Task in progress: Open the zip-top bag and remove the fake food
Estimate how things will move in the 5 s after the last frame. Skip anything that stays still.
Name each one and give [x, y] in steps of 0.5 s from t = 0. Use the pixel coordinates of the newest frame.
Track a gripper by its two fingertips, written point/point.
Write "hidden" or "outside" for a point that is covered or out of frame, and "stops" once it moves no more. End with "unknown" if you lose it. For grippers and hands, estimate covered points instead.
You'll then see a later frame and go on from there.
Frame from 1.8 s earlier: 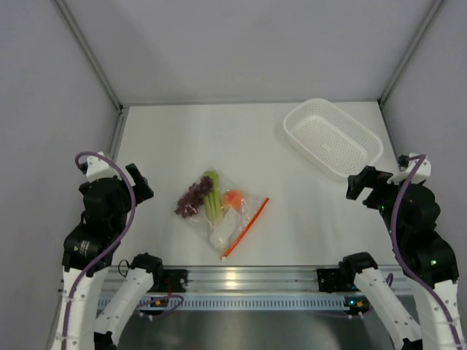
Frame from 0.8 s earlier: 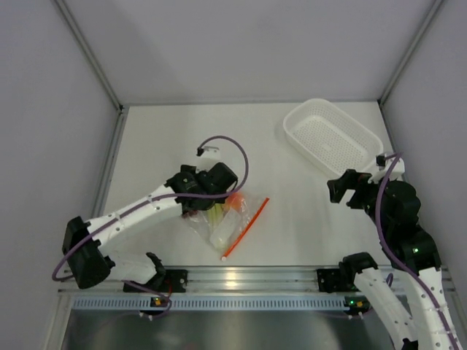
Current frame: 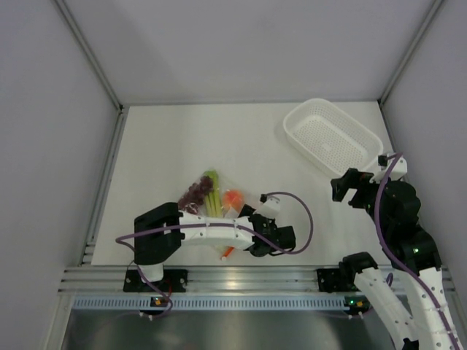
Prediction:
clear zip-top bag with orange seal: [222, 213] [222, 212] [219, 206] [219, 196] [222, 181] [209, 194] [206, 193] [207, 193] stops
green and white fake celery: [217, 209] [217, 209] [214, 202] [212, 199] hidden [214, 201] [215, 197] stops
purple fake grapes: [193, 198] [193, 197] [192, 195] [206, 193] [238, 194] [222, 216] [220, 213] [224, 213] stops
orange fake peach: [233, 200] [233, 200] [228, 191] [223, 180] [218, 166] hidden hidden hidden hidden hidden hidden
robot's left gripper: [236, 223]/[249, 229] [234, 230]/[242, 234] [236, 227]/[236, 227] [233, 192]/[233, 192] [222, 165]/[222, 165] [210, 177]/[210, 177] [212, 178]/[212, 178] stops
robot's right gripper: [333, 179]/[362, 182] [333, 180]/[362, 182] [330, 180]/[358, 182] [308, 184]/[331, 181] [260, 202]/[272, 189] [248, 204]/[259, 188] [243, 199]/[251, 188] [243, 193]/[249, 186] [238, 198]/[244, 189] [238, 204]/[246, 192] [239, 201]/[244, 193]

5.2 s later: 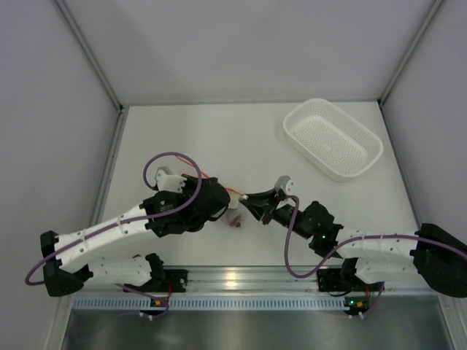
clear zip-top bag with orange seal: [209, 194] [211, 195] [215, 195] [215, 195] [215, 195] [217, 195] [219, 197] [226, 206] [228, 214] stops
green and white fake celery: [217, 199] [219, 198] [221, 198] [222, 199] [223, 198] [225, 199] [227, 201] [234, 209] [237, 215] [235, 217] [235, 220]
purple fake grapes: [225, 214] [227, 215] [229, 215] [229, 215] [231, 214] [232, 214] [233, 214] [244, 220] [249, 228] [245, 230] [241, 231]
orange fake peach: hidden hidden hidden [204, 195] hidden [204, 194] [203, 195] [208, 206] [211, 217] [208, 217] [206, 217]
robot's left gripper: [214, 179]/[214, 179] [212, 185]/[217, 171] [216, 176]/[237, 160] [215, 161]/[244, 172] [222, 170]/[238, 199] [232, 175]/[240, 199] [243, 192]/[243, 192] [249, 194]/[249, 194] [251, 197]/[251, 197] [252, 190]/[252, 208] [264, 196]/[262, 207]
robot's right gripper: [240, 198]/[242, 195] [242, 195]/[243, 195] [246, 195]/[246, 194] [247, 195]/[248, 195] [248, 194]/[248, 194] [249, 195]/[249, 194] [250, 195]/[250, 195] [256, 198]/[260, 192] [257, 198]/[257, 197] [254, 200]/[254, 200] [258, 204]/[259, 204]

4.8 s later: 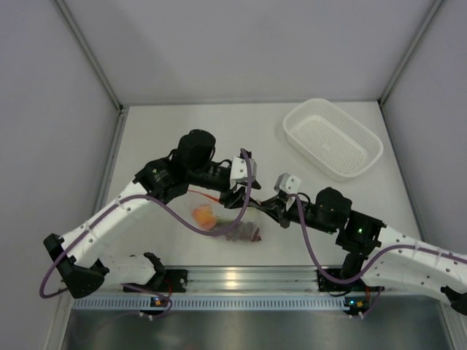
clear zip-top bag with orange seal: [226, 217] [230, 218] [232, 218] [232, 218] [236, 216] [246, 215] [266, 211] [279, 209] [276, 209] [272, 209] [263, 206]
green and white fake celery: [233, 219] [236, 220] [237, 220] [238, 220] [242, 217] [252, 215] [270, 213] [281, 213] [279, 212] [277, 212] [265, 210]
purple fake grapes: [240, 231] [243, 232] [244, 232] [244, 231] [249, 231] [262, 230] [277, 227] [288, 228] [288, 229] [285, 228] [267, 225]
orange fake peach: [204, 217] [207, 217] [209, 217] [209, 217] [214, 216] [228, 216] [244, 210] [255, 210] [254, 212] [251, 212] [235, 210]
robot's left gripper: [261, 190]/[259, 205] [266, 201]/[265, 206] [267, 196]/[265, 209] [266, 199]/[266, 203] [266, 199]/[266, 200] [266, 195]/[265, 197] [252, 184]/[252, 186] [241, 176]/[241, 178] [232, 180]/[232, 181] [232, 181]/[232, 182] [225, 178]/[225, 179]
robot's right gripper: [256, 205]/[256, 204] [259, 205]/[259, 204] [259, 204]/[260, 204] [260, 204]/[260, 204] [262, 202]/[262, 201] [274, 198]/[274, 197] [299, 195]/[299, 195] [310, 197]/[310, 196] [301, 197]/[301, 196] [305, 196]/[306, 196] [309, 195]/[309, 195]

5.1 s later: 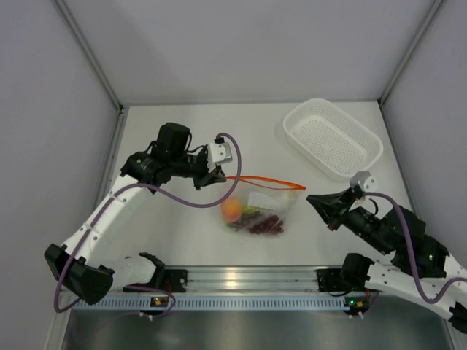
clear zip-top bag with orange seal: [261, 205] [260, 206] [260, 207] [259, 200] [260, 199] [261, 200] [261, 200] [261, 200] [266, 202] [269, 203] [241, 172]
green and white fake celery: [261, 209] [261, 209] [261, 209] [262, 199] [264, 199] [266, 200] [266, 200] [266, 200] [268, 202] [269, 202] hidden
purple fake grapes: [262, 225] [262, 225] [262, 226] [262, 213] [266, 212] [268, 214] [268, 214] [268, 214] [268, 216] [268, 217] hidden
orange fake peach: [231, 209] [231, 211] [231, 212] [235, 203] [238, 201] [239, 203] [239, 203] [240, 201] [241, 202] [241, 205] [228, 192]
robot's left gripper: [225, 178]/[225, 180] [228, 181]/[228, 183] [230, 183]/[230, 185] [223, 179]/[224, 181] [222, 177]/[223, 185] [255, 163]/[257, 180] [264, 169]/[266, 183] [263, 181]/[263, 186] [263, 184]/[263, 184] [271, 188]/[271, 188] [240, 153]/[240, 153]
robot's right gripper: [307, 196]/[308, 195] [273, 199]/[292, 179] [256, 201]/[271, 178] [270, 186]/[270, 185] [274, 187]/[274, 186] [272, 190]/[273, 189] [271, 190]/[273, 188] [273, 189]/[274, 188] [280, 181]/[298, 171] [307, 178]/[325, 181] [294, 181]/[311, 184]

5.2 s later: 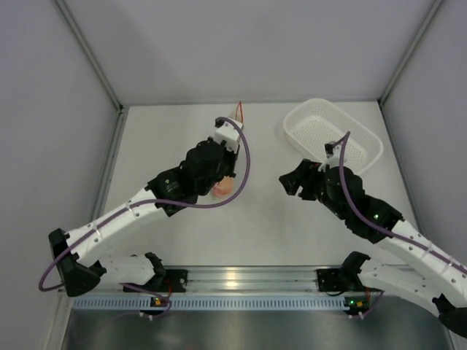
clear zip-top bag with orange seal: [228, 157] [233, 188] [236, 188] [238, 188] [238, 190] [241, 190] [246, 189] [250, 190] [250, 186] [246, 184] [245, 187]
green and white fake celery: hidden [231, 192] [234, 191] [234, 192] [234, 193] [236, 193] [241, 191] [245, 192] [246, 190] [242, 187] [242, 191]
purple fake grapes: hidden hidden hidden hidden [241, 200] hidden [245, 194] [250, 195] [249, 192] [245, 190] [242, 192]
orange fake peach: [222, 187] [225, 211] [229, 211] [228, 211] [225, 213] [225, 213] [229, 212] [231, 213] [237, 214] [236, 215] [237, 218]
robot's left gripper: [237, 152]/[237, 152] [248, 175]/[248, 175] [255, 177]/[255, 177] [255, 177]/[255, 177] [252, 176]/[257, 179] [251, 160]/[268, 166] [250, 167]/[254, 169] [236, 162]/[236, 162] [240, 163]/[240, 163] [236, 162]/[236, 162] [234, 166]/[234, 166]
robot's right gripper: [282, 177]/[298, 179] [266, 176]/[282, 178] [264, 156]/[278, 160] [262, 154]/[274, 158] [260, 156]/[261, 157] [267, 161]/[268, 162] [272, 162]/[272, 162] [293, 175]/[293, 175] [289, 167]/[294, 167] [263, 162]/[270, 161] [251, 157]/[265, 157]

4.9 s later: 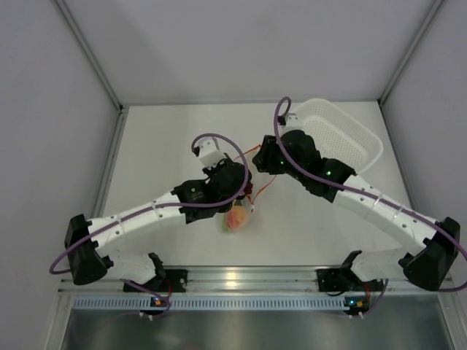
clear zip-top bag with orange seal: [246, 186] [243, 189] [242, 191] [240, 192] [238, 192] [234, 190] [235, 190] [235, 190] [232, 189] stops
green and white fake celery: [242, 190] [240, 193] [236, 196] [232, 198] [230, 198] [228, 195] [230, 181] [235, 163] [282, 134] [329, 105] [351, 93]
purple fake grapes: [244, 191] [239, 196] [237, 199] [235, 201] [235, 202] [236, 201] [233, 200] [231, 198] [227, 195] stops
orange fake peach: [236, 217] [237, 221] [236, 223] [236, 224] [238, 223] [237, 220] [233, 220] [229, 220] [226, 220] [222, 219] [220, 220]
robot's left gripper: [236, 166]/[236, 166] [233, 168]/[233, 168] [233, 172]/[233, 172] [229, 172]/[229, 172] [228, 173]/[228, 173] [217, 165]/[217, 165] [217, 165]/[217, 165] [217, 166]/[217, 166] [211, 163]/[211, 163] [211, 165]/[211, 165] [215, 169]/[215, 169]
robot's right gripper: [254, 159]/[264, 159] [247, 160]/[264, 161] [237, 162]/[251, 163] [227, 163]/[244, 164] [228, 167]/[233, 167] [231, 163]/[237, 162] [236, 157]/[242, 156] [240, 134]/[246, 132] [294, 92]/[300, 92] [363, 78]/[368, 81] [382, 79]/[386, 83]

